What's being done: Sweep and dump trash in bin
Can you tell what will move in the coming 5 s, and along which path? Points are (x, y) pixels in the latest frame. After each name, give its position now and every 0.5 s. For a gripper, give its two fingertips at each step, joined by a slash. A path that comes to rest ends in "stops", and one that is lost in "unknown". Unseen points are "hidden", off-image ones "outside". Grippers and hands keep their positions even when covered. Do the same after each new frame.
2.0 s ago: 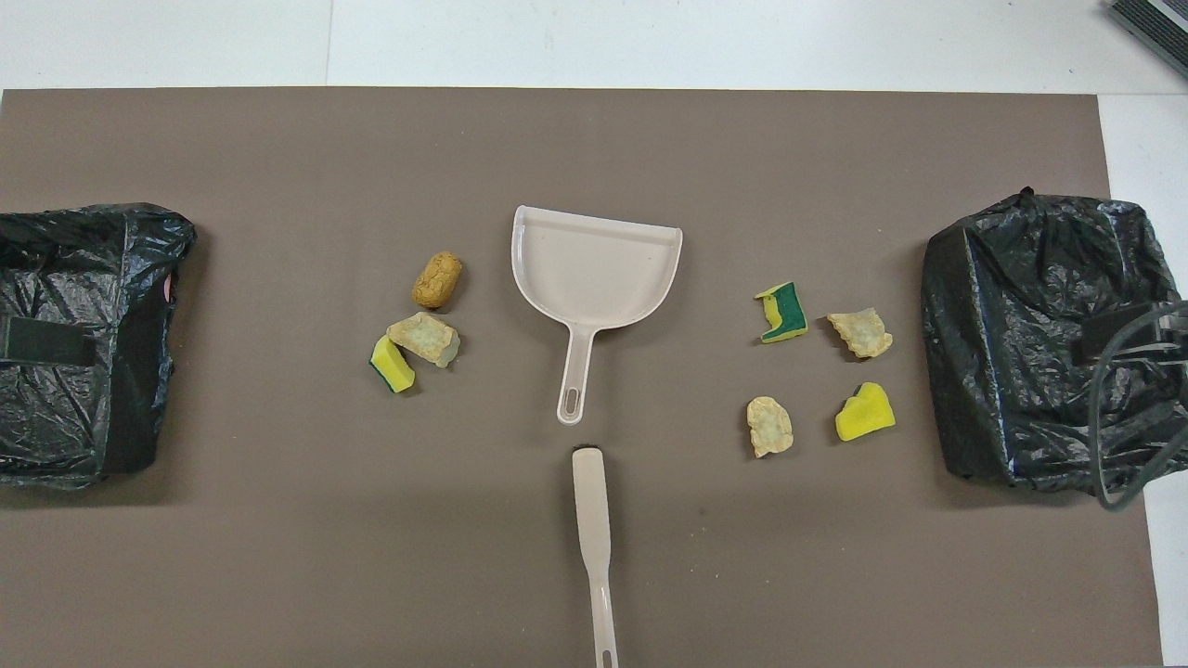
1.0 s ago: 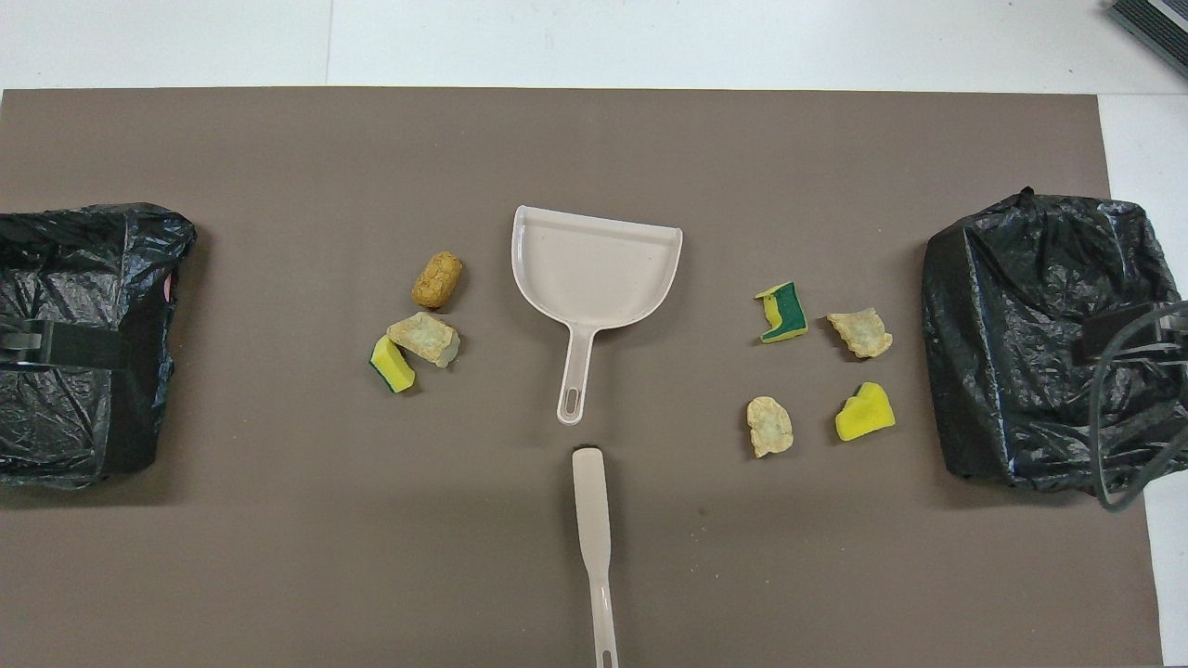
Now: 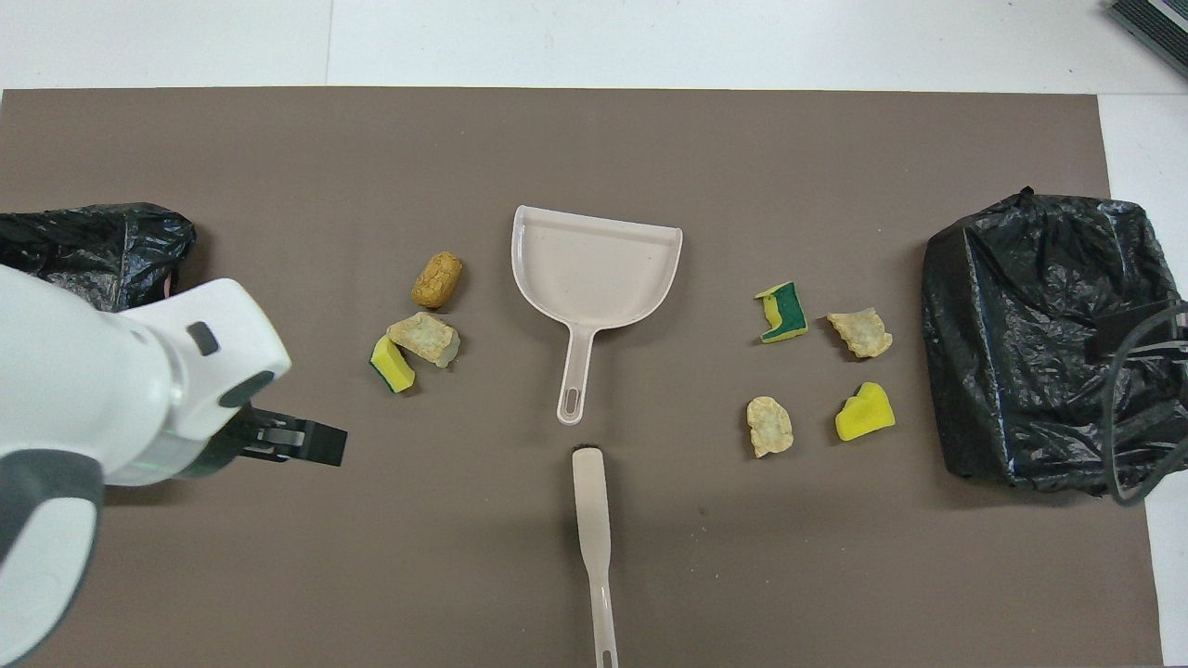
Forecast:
beige hand brush: (596, 553) (596, 553) (596, 553) (596, 553) (596, 553) (594, 552) (553, 549) (439, 534) (332, 474) (288, 388) (277, 366)
robot's left gripper: (320, 444)/(221, 430) (517, 521)/(426, 512) (621, 588)/(541, 582) (644, 620)/(572, 612) (645, 625)/(574, 616) (619, 624)/(585, 619) (556, 615)/(535, 611) (424, 628)/(399, 624) (329, 548)/(304, 549) (301, 451)/(277, 454) (290, 435)/(266, 438)
robot's right gripper: outside/(1093, 351) outside/(1095, 315) (1124, 311)/(1021, 303) (991, 344)/(901, 344) (929, 346)/(844, 352) (843, 311)/(765, 318) (768, 311)/(693, 308) (697, 324)/(625, 314) (604, 362)/(537, 349) (594, 382)/(543, 375) (596, 377)/(566, 374)

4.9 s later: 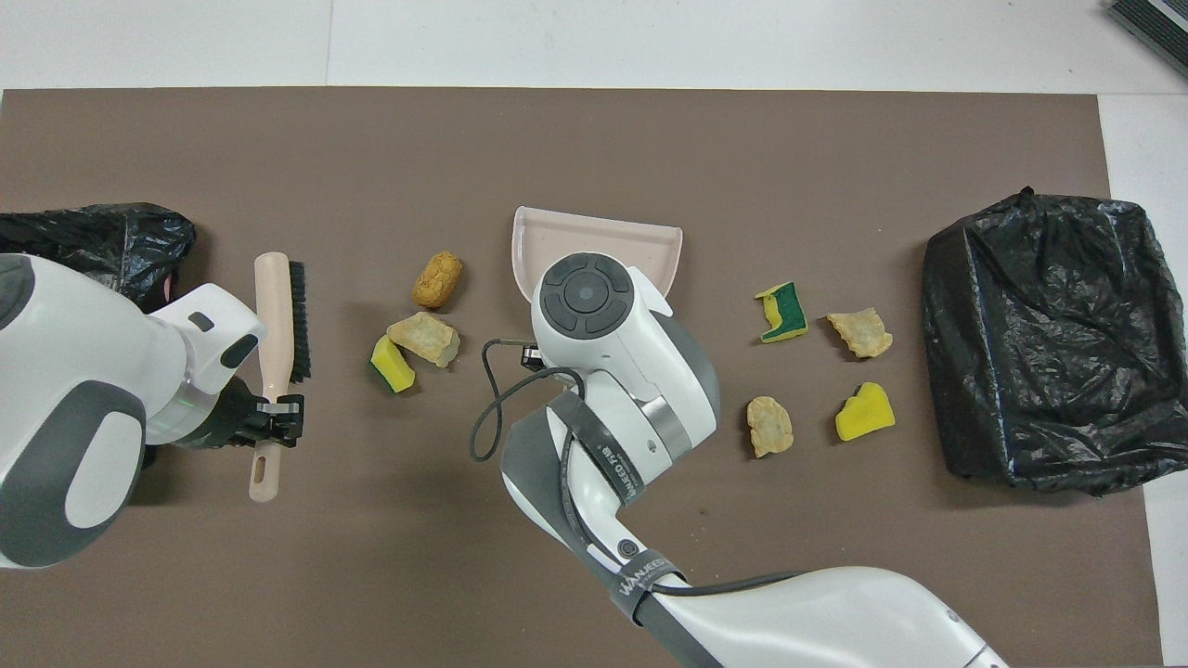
beige dustpan: (592, 284) (594, 282) (658, 255) (660, 298) (649, 329) (624, 337) (613, 340) (611, 340) (611, 340) (609, 337) (644, 316)
beige hand brush: (277, 366) (277, 366) (269, 358) (316, 362) (358, 362) (399, 360) (461, 371) (518, 391) (518, 414) (463, 393) (445, 405)
brown oval nugget: (436, 280) (436, 280) (436, 280) (436, 280) (436, 280) (449, 280) (491, 280) (536, 281) (550, 283) (556, 281) (586, 262)
large pale food chunk: (423, 338) (423, 338) (423, 338) (423, 338) (428, 336) (455, 335) (514, 341) (576, 349) (588, 358) (592, 359) (624, 340)
yellow sponge wedge with green edge: (392, 366) (392, 366) (392, 366) (392, 366) (402, 362) (437, 358) (500, 367) (565, 382) (567, 397) (568, 399) (600, 382)
robot's left gripper: (290, 435)/(266, 438) (291, 435)/(268, 438) (292, 421)/(270, 427) (350, 416)/(329, 421) (371, 419)/(351, 422) (410, 418)/(391, 419) (473, 427)/(453, 427) (535, 451)/(515, 449) (530, 486)/(508, 484) (477, 456)/(455, 457) (453, 465)/(432, 467)
robot's right gripper: (603, 377)/(562, 373) (607, 371)/(583, 371) (739, 328)/(720, 342) (779, 318)/(774, 341) (755, 312)/(755, 335) (720, 317)/(721, 339) (708, 323)/(709, 345) (707, 323)/(708, 345) (707, 323)/(707, 346) (709, 323)/(709, 345) (739, 301)/(740, 323)

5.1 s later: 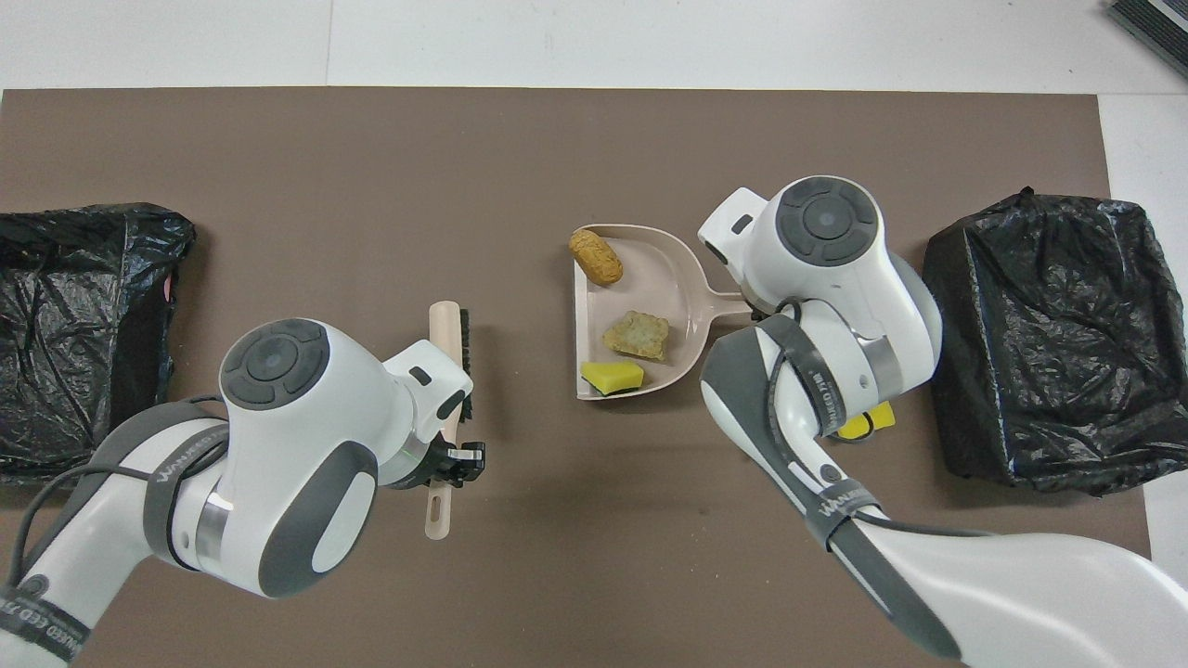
beige dustpan: (655, 310) (777, 287) (953, 298) (1110, 330) (1177, 347) (1176, 345) (1184, 345) (1109, 304) (970, 246) (831, 221) (721, 221)
beige hand brush: (445, 412) (532, 504) (558, 518) (562, 514) stops
brown oval nugget: (596, 256) (710, 232) (883, 241) (1033, 277) (1073, 301) (1047, 310) (1047, 310) hidden (1047, 310) hidden hidden
large pale food chunk: (635, 334) (760, 311) (939, 322) (1090, 352) (1124, 366) (1088, 365) (1090, 367) hidden hidden hidden (1090, 367)
yellow sponge wedge with green edge: (611, 377) (735, 356) (926, 363) (1081, 391) (1115, 406) (1079, 412) (1082, 421) (1082, 421) hidden hidden (1082, 421)
robot's left gripper: (459, 477)/(438, 479) (550, 575)/(528, 576) (576, 578)/(555, 581) (577, 570)/(557, 572) (576, 567)/(556, 569) (588, 562)/(540, 566) (577, 507)/(506, 520) (502, 430)/(424, 442) (409, 406)/(329, 410) (273, 401)/(190, 398) (185, 375)/(84, 372)
robot's right gripper: (762, 289)/(764, 312) (891, 258)/(894, 282) (1077, 256)/(1083, 281) outside outside outside outside outside (1077, 333)/(1053, 352) (888, 326)/(862, 332) (729, 321)/(705, 321)

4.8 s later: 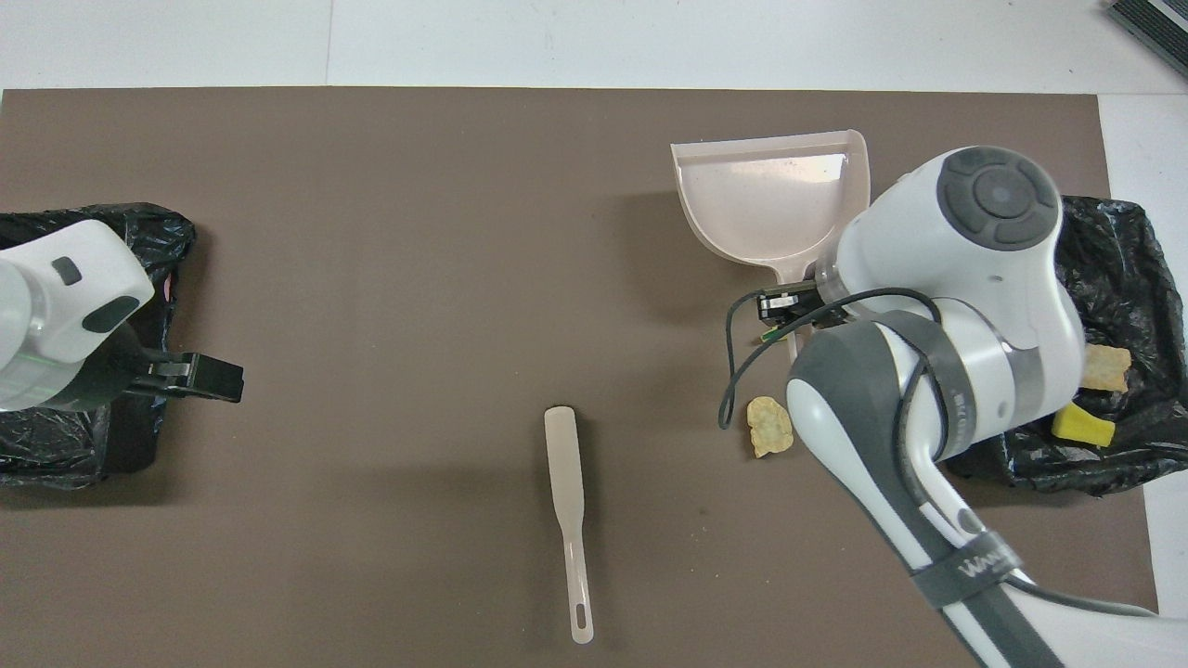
beige dustpan: (776, 212) (658, 231) (599, 238) stops
beige hand brush: (570, 514) (570, 514) (570, 514) (570, 514) (570, 514) (570, 514) (571, 514) (572, 514) (671, 471) (782, 432) (894, 424)
robot's left gripper: (235, 389)/(143, 385) (146, 363)/(37, 363) (125, 320)/(15, 327) (124, 313)/(14, 320) (138, 280)/(32, 287) (208, 268)/(109, 270) (312, 249)/(222, 244) (423, 238)/(340, 236) (520, 251)/(444, 251) (579, 277)/(505, 272) (621, 321)/(554, 312)
robot's right gripper: (806, 319)/(781, 321) (655, 334)/(631, 333) (596, 332)/(569, 329) (609, 339)/(541, 332) (601, 454)/(528, 459) (608, 556)/(539, 561) (595, 577)/(564, 579) (586, 580)/(567, 581) (638, 549)/(617, 547) (778, 488)/(757, 483) (896, 475)/(874, 469)

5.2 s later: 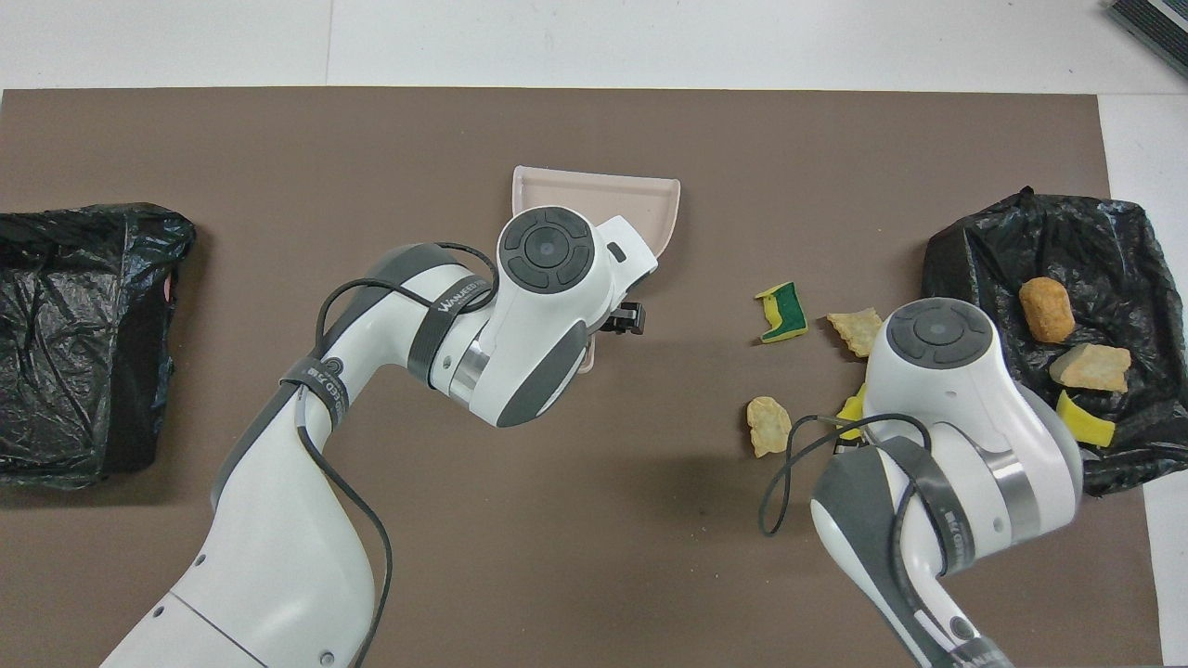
beige dustpan: (594, 238) (592, 238) (569, 214) (512, 226) (497, 297) (483, 371) (514, 401) (530, 413) stops
beige hand brush: (900, 427) (856, 445) (772, 427) (792, 407) (834, 370) (877, 332) (809, 346) (713, 380) (736, 359) (805, 350) (833, 383)
green-topped sponge piece: (781, 312) (781, 312) (760, 297) (759, 297) (759, 297) (759, 297) (723, 318) (648, 360) (620, 364) stops
pale angular food scrap: (859, 332) (854, 325) (847, 308) hidden hidden (845, 312) (812, 326) (773, 330) hidden (783, 328) (782, 329)
pale oval food scrap: (769, 427) (769, 427) (725, 425) (731, 411) (731, 412) (731, 414) (731, 414) (721, 422) hidden (726, 419) (726, 419)
yellow sponge piece: (861, 412) (839, 408) (748, 394) (753, 374) (756, 379) (759, 386) (759, 386) (715, 393) (709, 379) stops
robot's left gripper: (617, 321)/(550, 313) (588, 332)/(558, 328) (554, 312)/(531, 307) (449, 328)/(425, 316) (361, 399)/(344, 379) (364, 443)/(351, 420) (398, 457)/(388, 434) (416, 469)/(408, 446) stops
robot's right gripper: (899, 494)/(878, 488) (852, 504)/(832, 498) (775, 485)/(755, 482) (807, 465)/(785, 463) (906, 400)/(884, 404) (912, 377)/(893, 385) (847, 386)/(831, 396) (743, 427)/(728, 437) (755, 416)/(737, 424) (880, 392)/(862, 394) (855, 442)/(836, 443)

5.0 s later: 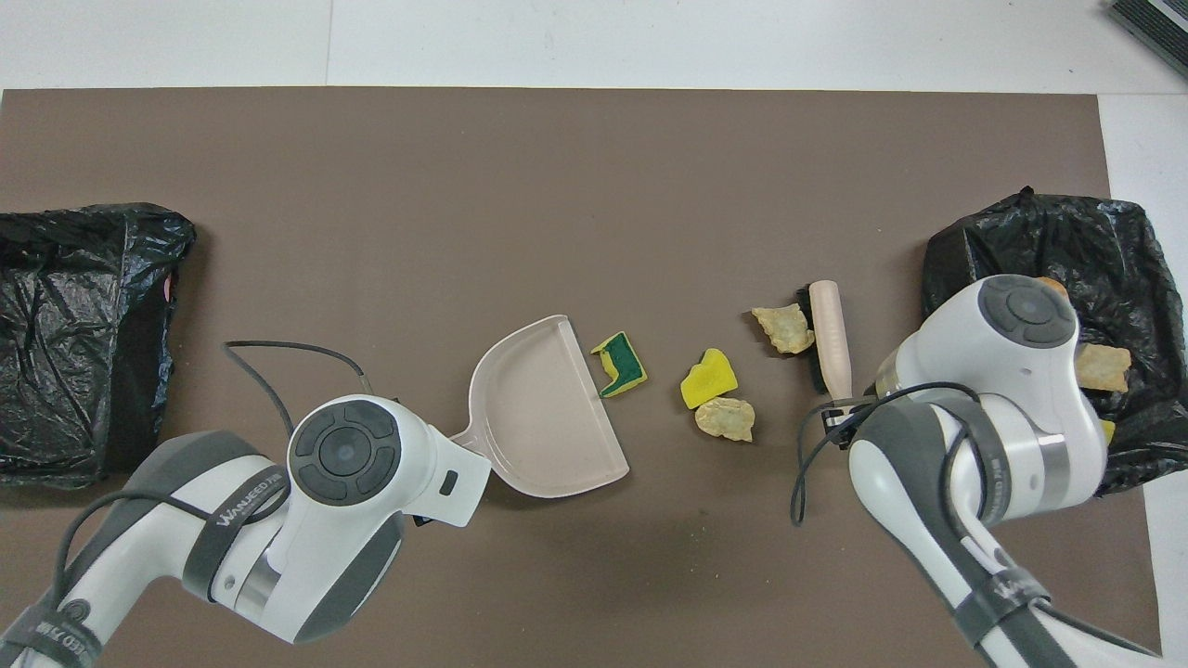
beige dustpan: (533, 414) (533, 414) (533, 414) (531, 411) (531, 410) (532, 429) (531, 440) (524, 435) (512, 406) (487, 367) (427, 299)
beige hand brush: (835, 382) (782, 406) (658, 417) (612, 431) (677, 446) (715, 479) (659, 480) (587, 483) (639, 477) (669, 479) (616, 510)
green-topped sponge piece: (620, 364) (620, 364) (578, 364) (506, 388) (505, 389) (514, 405) (517, 413) (498, 431) (486, 406) (462, 371) (403, 308)
pale angular food scrap: (783, 328) (743, 336) (619, 347) (556, 353) (590, 364) (599, 379) (595, 381) (524, 392) (509, 367) (483, 331) (418, 262)
pale oval food scrap: (726, 419) (724, 418) hidden hidden (648, 440) (651, 441) (615, 436) (538, 442) (537, 411) (524, 369) (472, 293)
yellow sponge piece: (709, 379) (709, 379) (620, 406) (535, 440) (536, 441) (537, 459) (535, 471) (517, 480) (511, 449) (495, 409) (445, 341)
robot's left gripper: (423, 471)/(414, 448) (423, 471)/(414, 448) (422, 471)/(413, 448) (422, 471)/(413, 448) (422, 470)/(413, 449) (417, 469)/(411, 446) (413, 469)/(410, 445) (413, 474)/(409, 450) (415, 474)/(406, 452) (397, 451)/(382, 432) (317, 391)/(296, 373)
robot's right gripper: (857, 440)/(839, 442) (801, 466)/(782, 467) (677, 478)/(659, 479) (604, 490)/(586, 493) (691, 513)/(670, 515) (739, 554)/(720, 554) (684, 548)/(666, 550) (590, 556)/(571, 559) (671, 555)/(651, 558) (702, 552)/(681, 554) (624, 591)/(604, 592)

